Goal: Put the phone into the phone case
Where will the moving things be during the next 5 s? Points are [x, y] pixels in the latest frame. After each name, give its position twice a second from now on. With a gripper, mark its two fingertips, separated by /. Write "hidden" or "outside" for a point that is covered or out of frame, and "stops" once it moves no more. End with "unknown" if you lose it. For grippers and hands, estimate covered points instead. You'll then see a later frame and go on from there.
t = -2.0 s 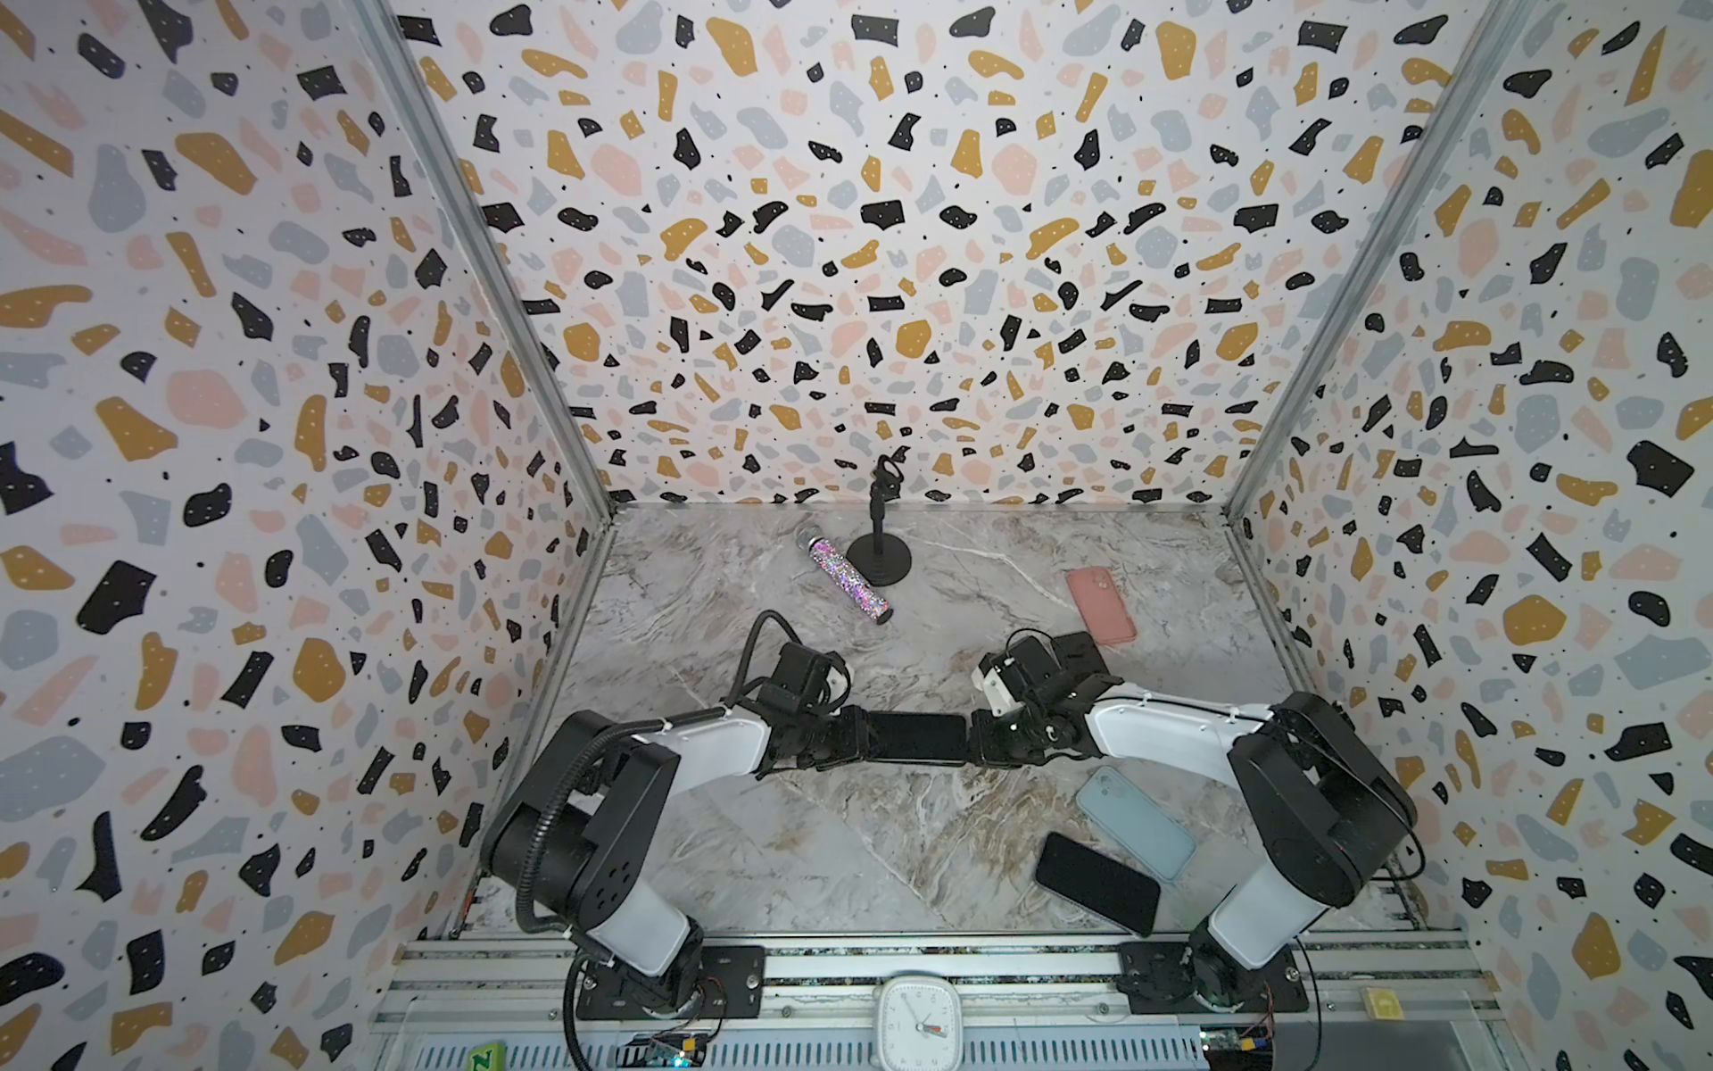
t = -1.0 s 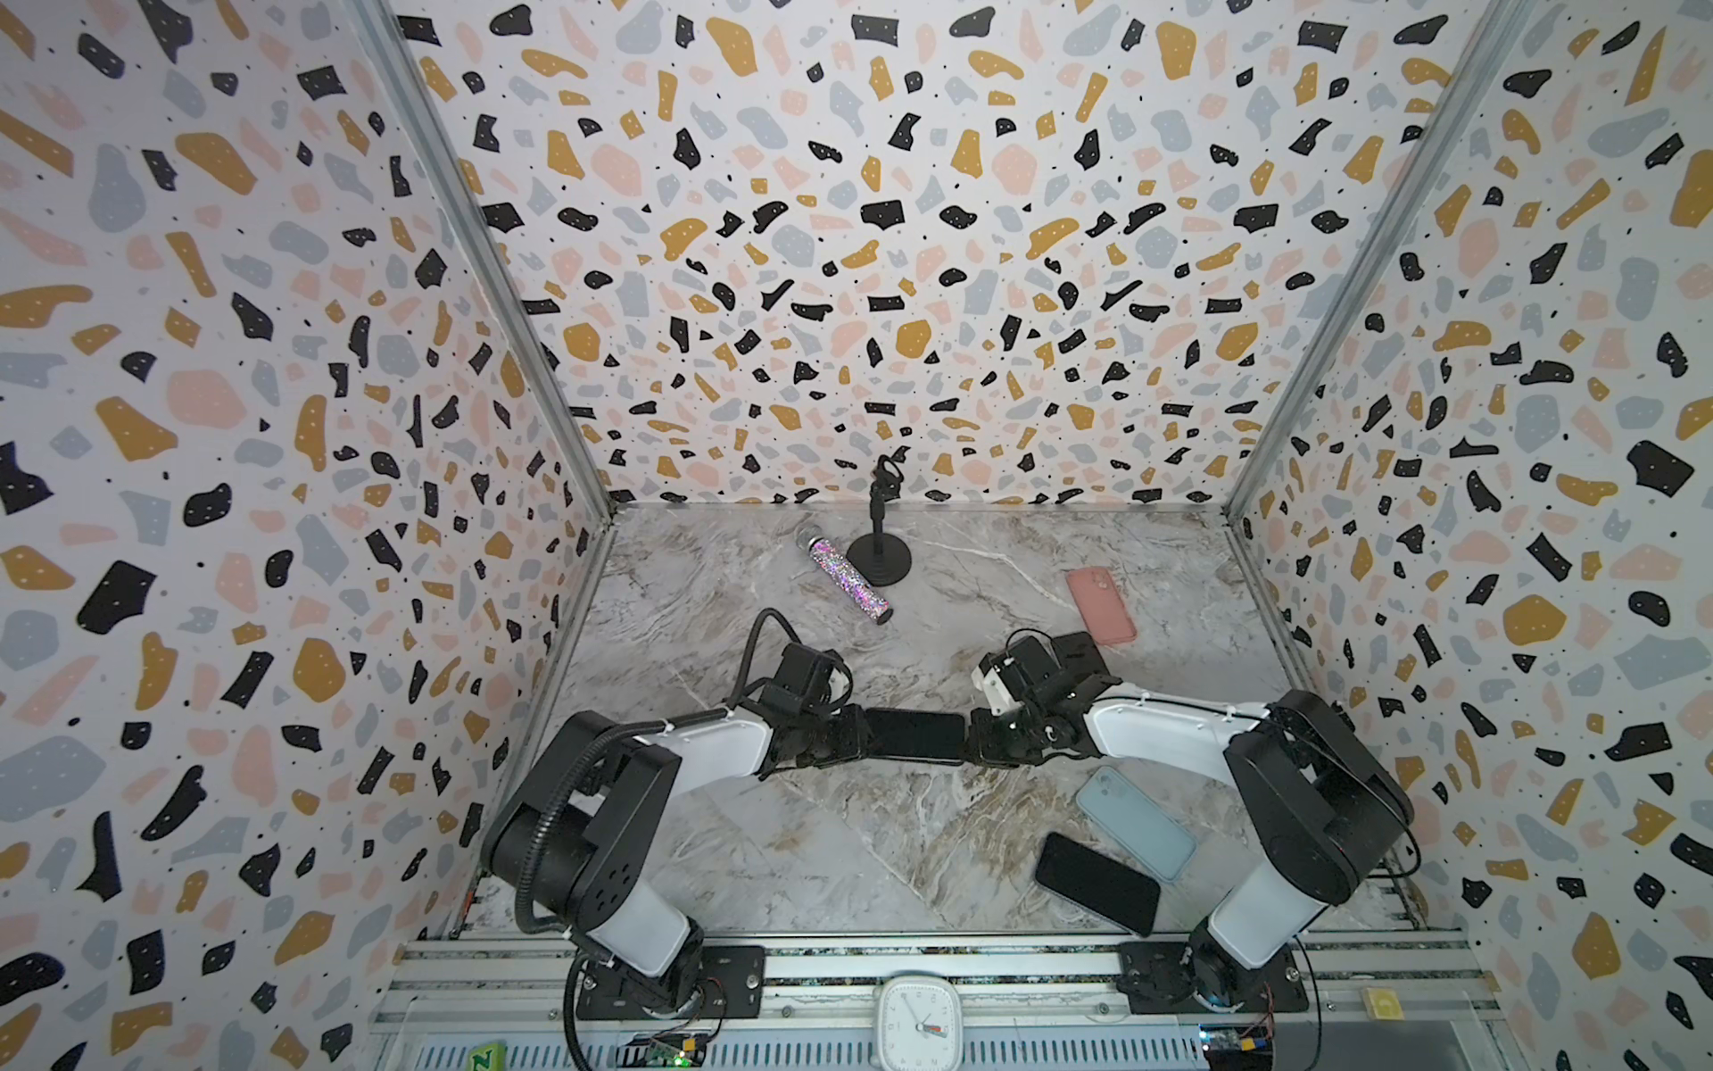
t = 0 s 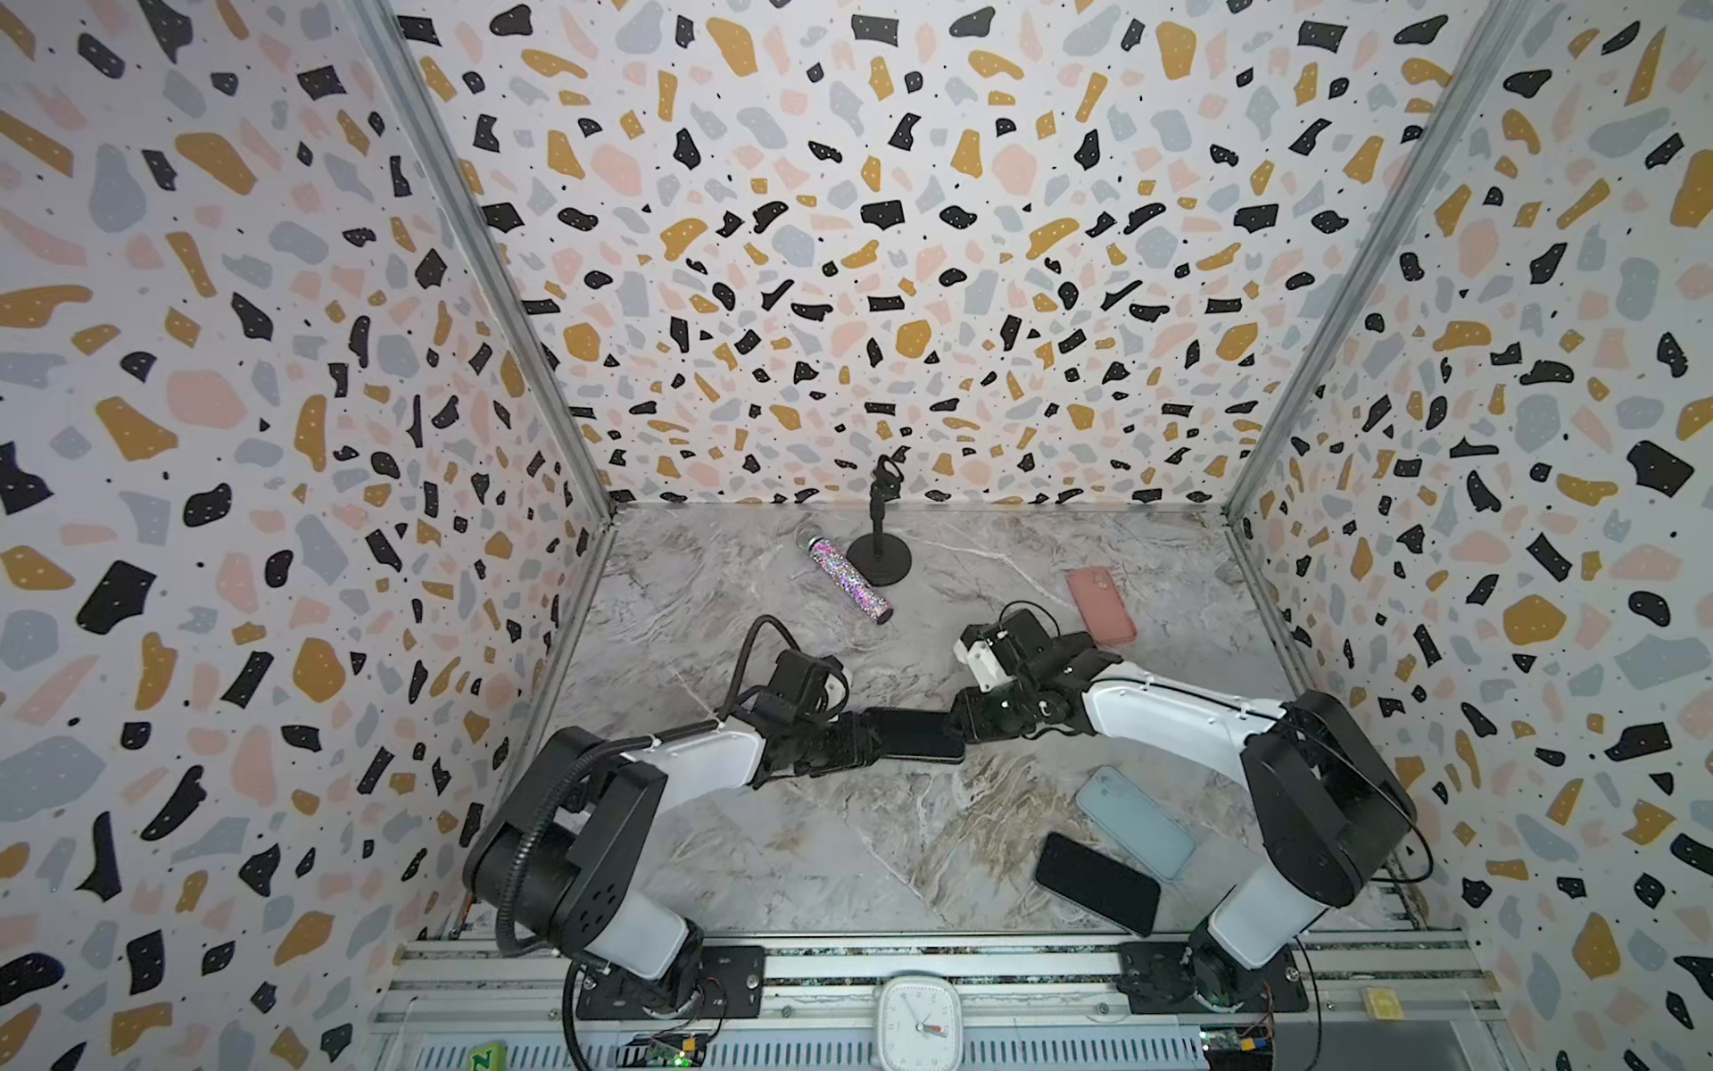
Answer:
robot's left gripper: [856, 755]/[887, 749] [864, 777]/[896, 770] [887, 765]/[907, 761] [899, 746]/[912, 743] [886, 759]/[904, 755] [887, 783]/[901, 781] stops
robot's right gripper: [944, 727]/[963, 724] [927, 713]/[955, 704] [930, 741]/[952, 734] [928, 787]/[946, 782] [939, 759]/[961, 759] [934, 750]/[957, 754] stops

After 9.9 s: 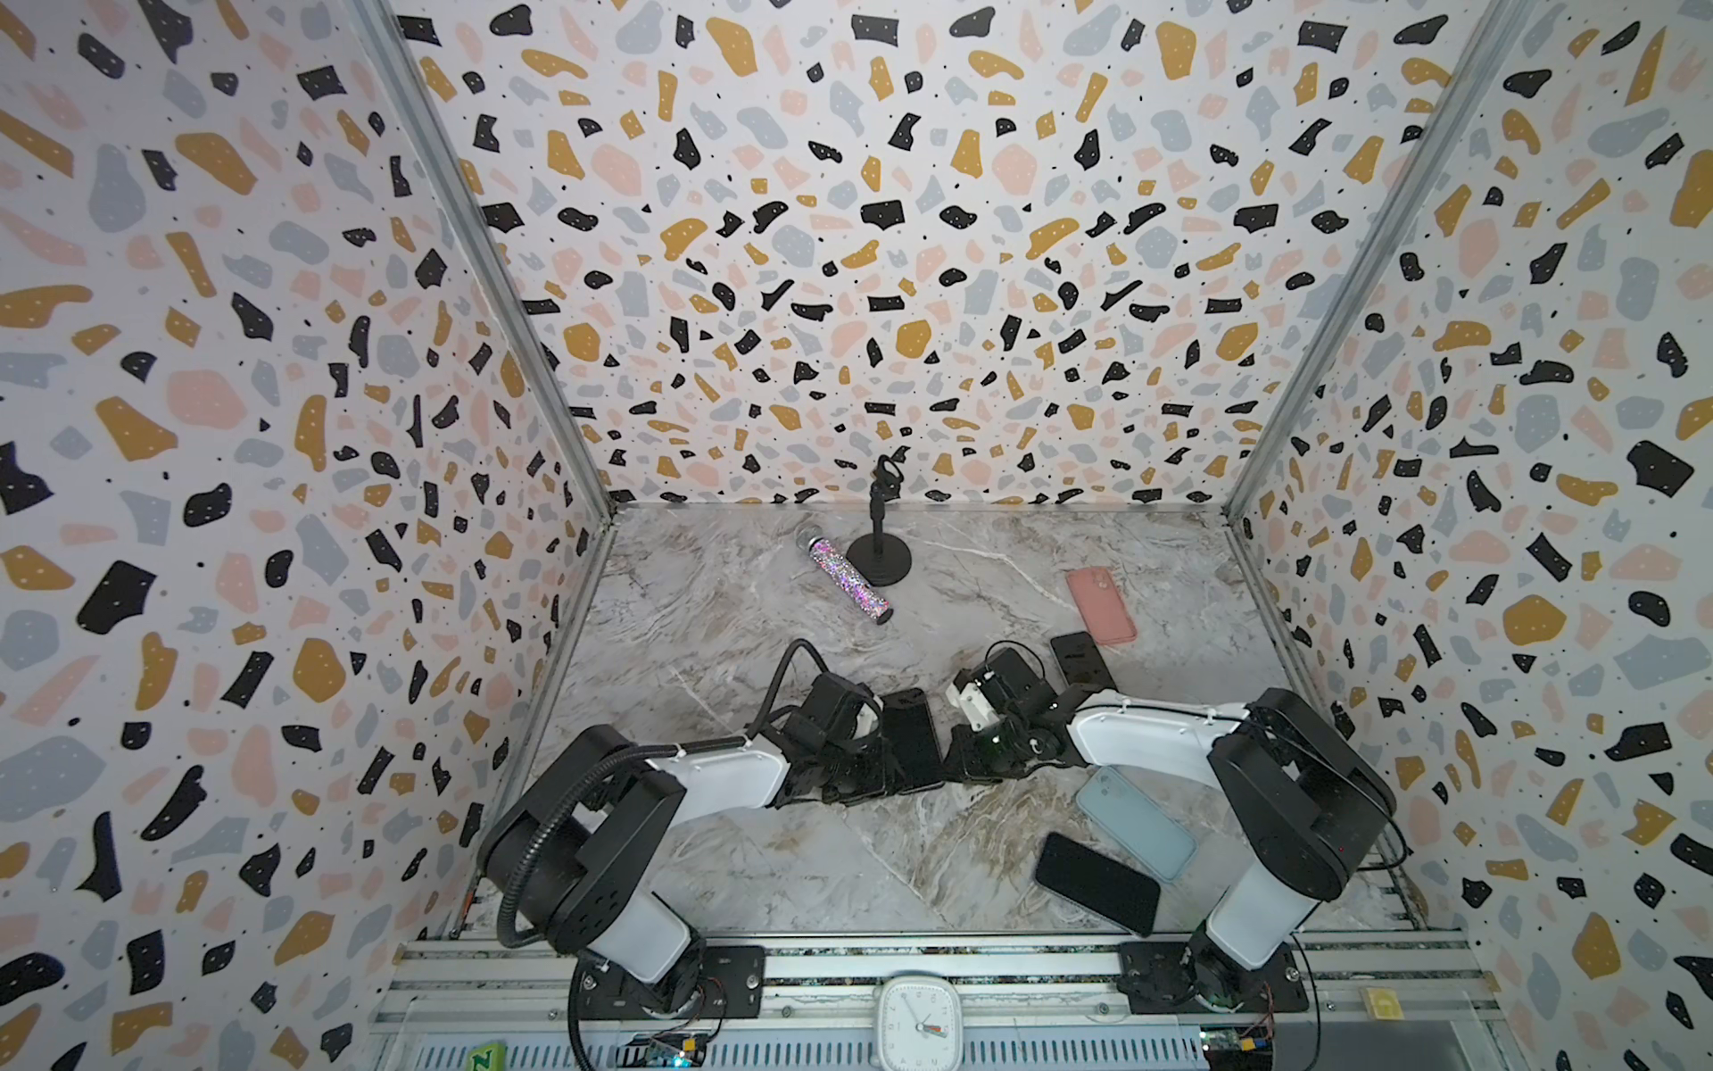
robot's left gripper: [892, 787]/[911, 783] [891, 786]/[909, 782] [891, 787]/[909, 782] [891, 787]/[909, 781] [890, 787]/[909, 781] [867, 780]/[893, 774] [873, 778]/[905, 770] [882, 773]/[909, 765] [883, 773]/[909, 765] [883, 773]/[908, 765] [857, 764]/[898, 758]
robot's right gripper: [937, 777]/[942, 778] [937, 776]/[939, 776] [936, 778]/[939, 778] [933, 770]/[936, 771] [927, 756]/[930, 756] [933, 761]/[944, 761] [926, 771]/[942, 770] [925, 773]/[936, 773] [929, 773]/[935, 773] [933, 770]/[934, 770] [905, 794]/[915, 792]

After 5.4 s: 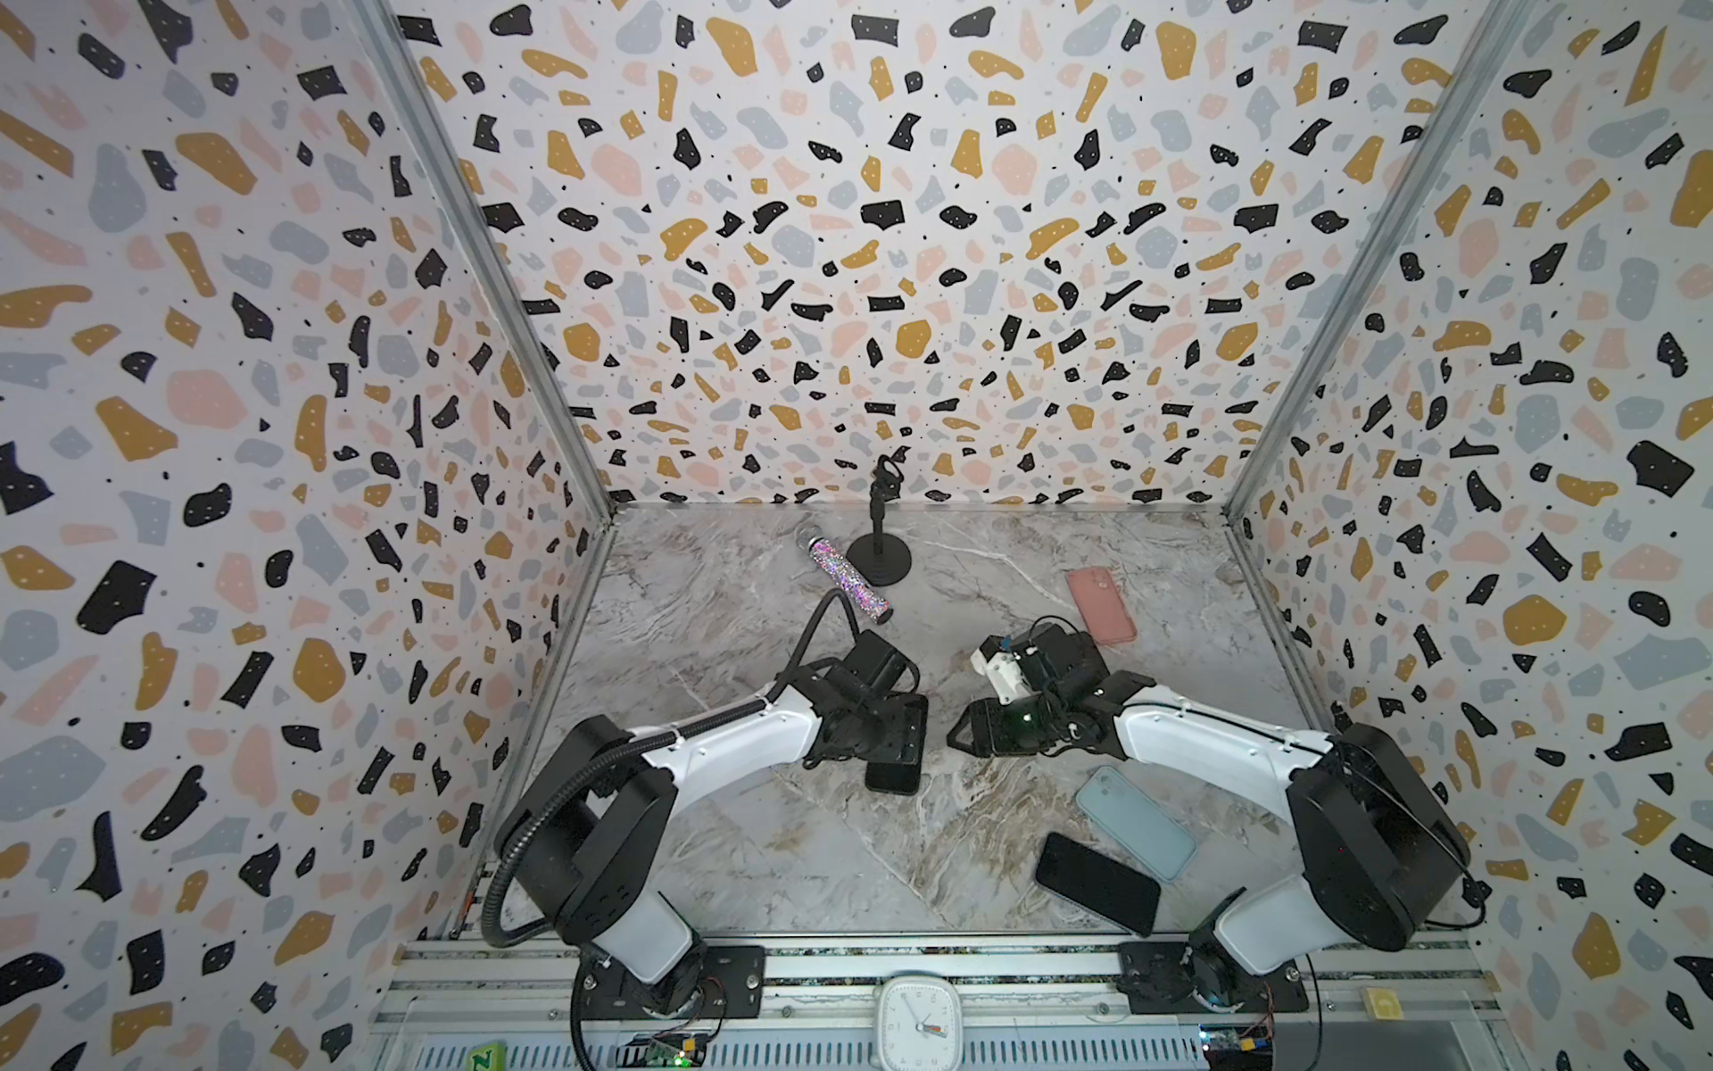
black phone with black case: [897, 742] [897, 742] [897, 742] [897, 742] [873, 723] [816, 656] [801, 658] stops
robot's left gripper: [860, 739]/[915, 743] [861, 745]/[925, 755] [865, 742]/[921, 752] [870, 741]/[919, 749] [846, 719]/[891, 726] [795, 653]/[839, 656] [781, 659]/[823, 664] [770, 659]/[820, 664] [778, 660]/[832, 664] [883, 675]/[937, 685] [906, 685]/[958, 693]
robot's right gripper: [948, 741]/[975, 741] [956, 757]/[996, 755] [954, 755]/[993, 752] [954, 755]/[990, 753] [966, 751]/[1001, 751] [968, 741]/[1002, 741] [977, 727]/[1010, 726] [989, 724]/[1023, 726] [1009, 693]/[1047, 695] [1079, 610]/[1113, 617] [1109, 586]/[1131, 590]

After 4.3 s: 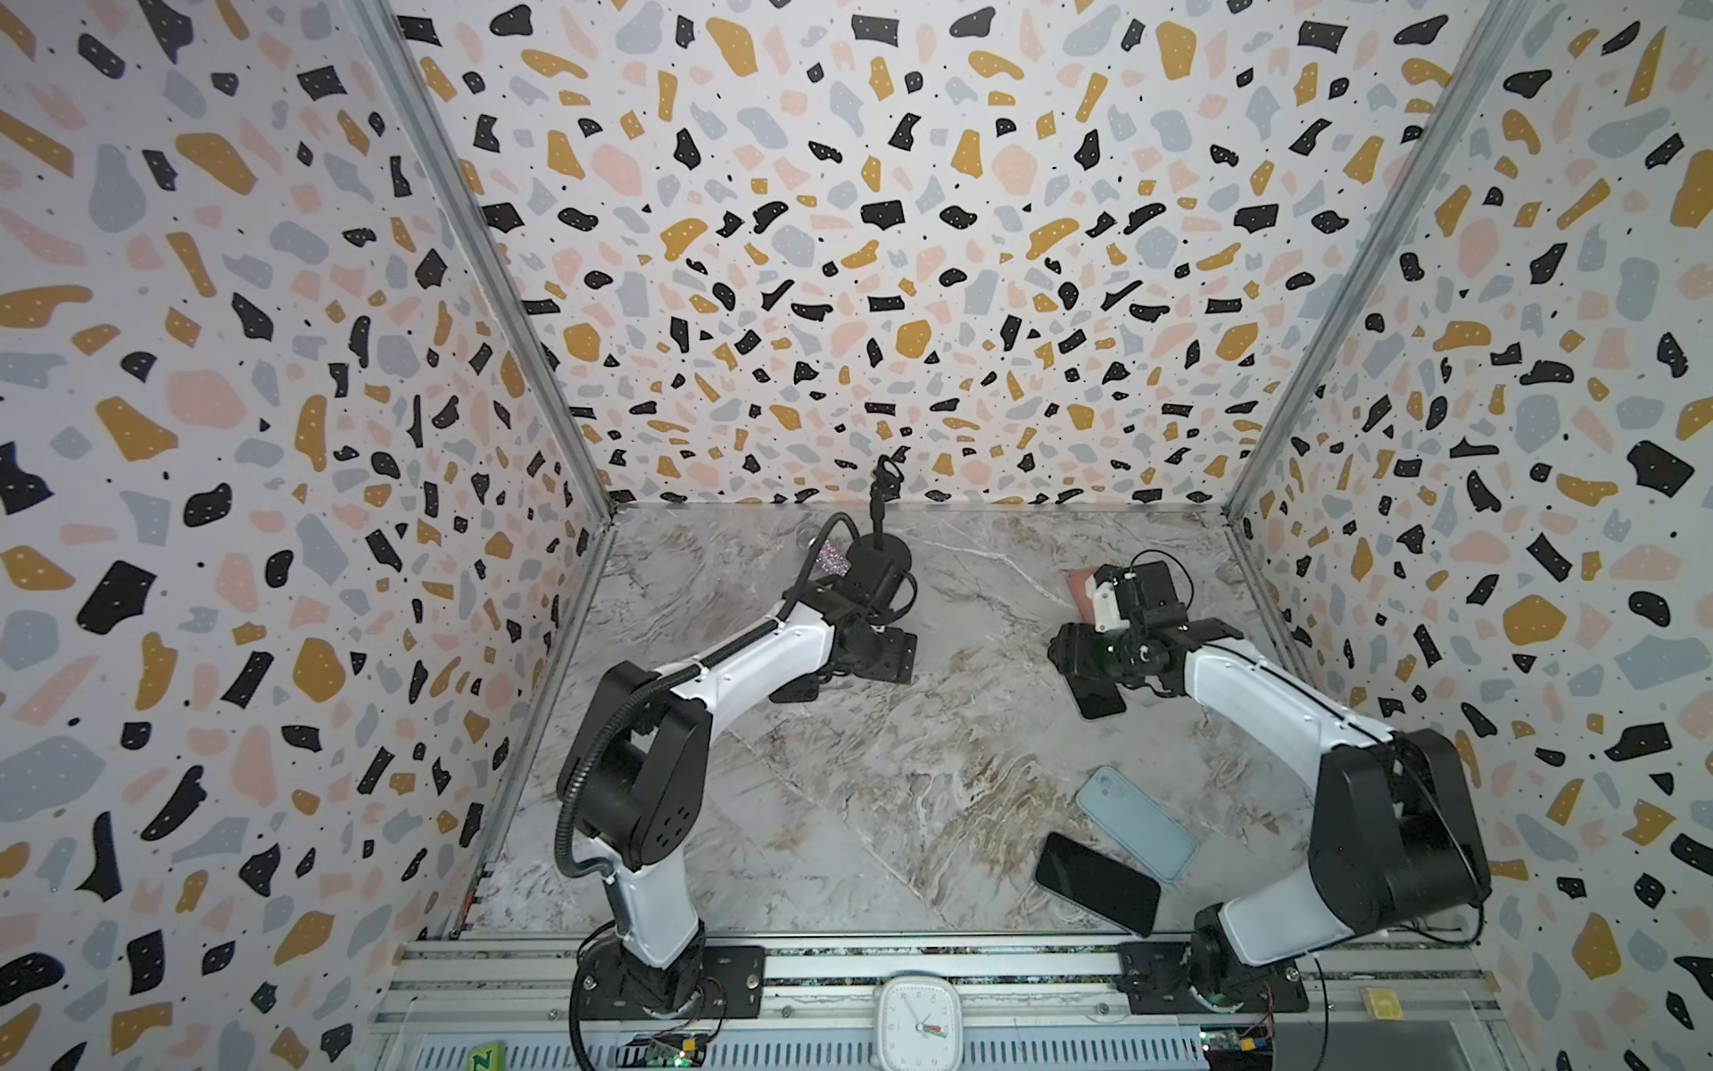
pink phone case: [1100, 605] [1100, 605] [1100, 605] [1103, 594] [1020, 652] [956, 720] stops
robot's left gripper: [849, 659]/[904, 666] [903, 682]/[955, 690] [908, 686]/[958, 694] [906, 687]/[956, 694] [896, 679]/[947, 685] [868, 714]/[920, 718] [875, 712]/[927, 715] [895, 714]/[948, 716] stops
robot's right gripper: [1052, 651]/[1091, 657] [1110, 588]/[1139, 594] [1114, 591]/[1123, 592] [1125, 586]/[1126, 586] [1030, 614]/[1031, 614] [972, 707]/[976, 706] [982, 687]/[1013, 681] [1059, 668]/[1100, 662] [1066, 686]/[1111, 682] stops

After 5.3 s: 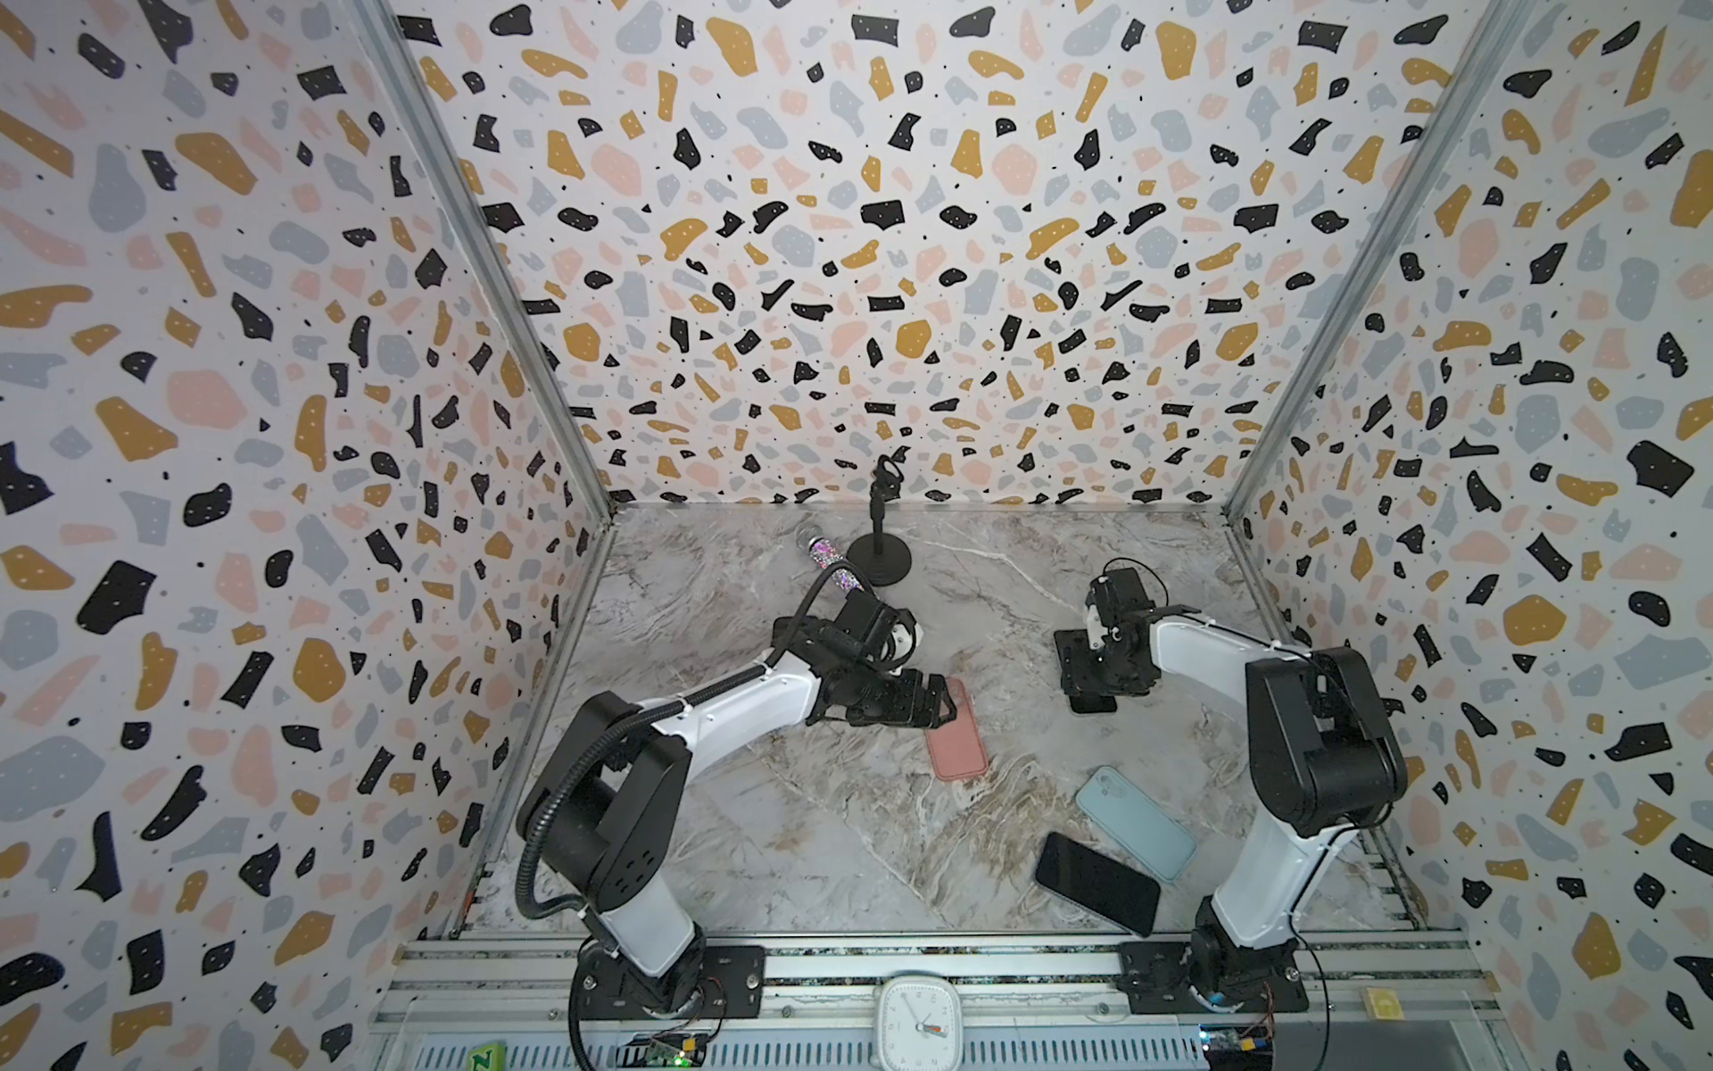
bare black phone: [1084, 669] [1042, 685] [1022, 703] [1026, 703] [1028, 699] [1028, 699] [1028, 699] [1032, 681] [1039, 653] stops
robot's left gripper: [901, 713]/[953, 714] [898, 699]/[947, 693] [954, 659]/[992, 645] [978, 664]/[1002, 651] [1000, 667]/[1010, 662] [1005, 667]/[1009, 665] [1006, 670]/[1008, 669] [1004, 652]/[1005, 651] [998, 629]/[998, 627] stops
robot's right gripper: [1062, 684]/[1107, 685] [1025, 695]/[1068, 694] [1004, 719]/[1043, 718] [1009, 715]/[1046, 717] [1008, 711]/[1045, 713] [1008, 710]/[1045, 713] [1012, 678]/[1055, 683] [1047, 652]/[1076, 670] [1076, 671]/[1083, 705] [1084, 671]/[1079, 694] [1080, 665]/[1076, 680]

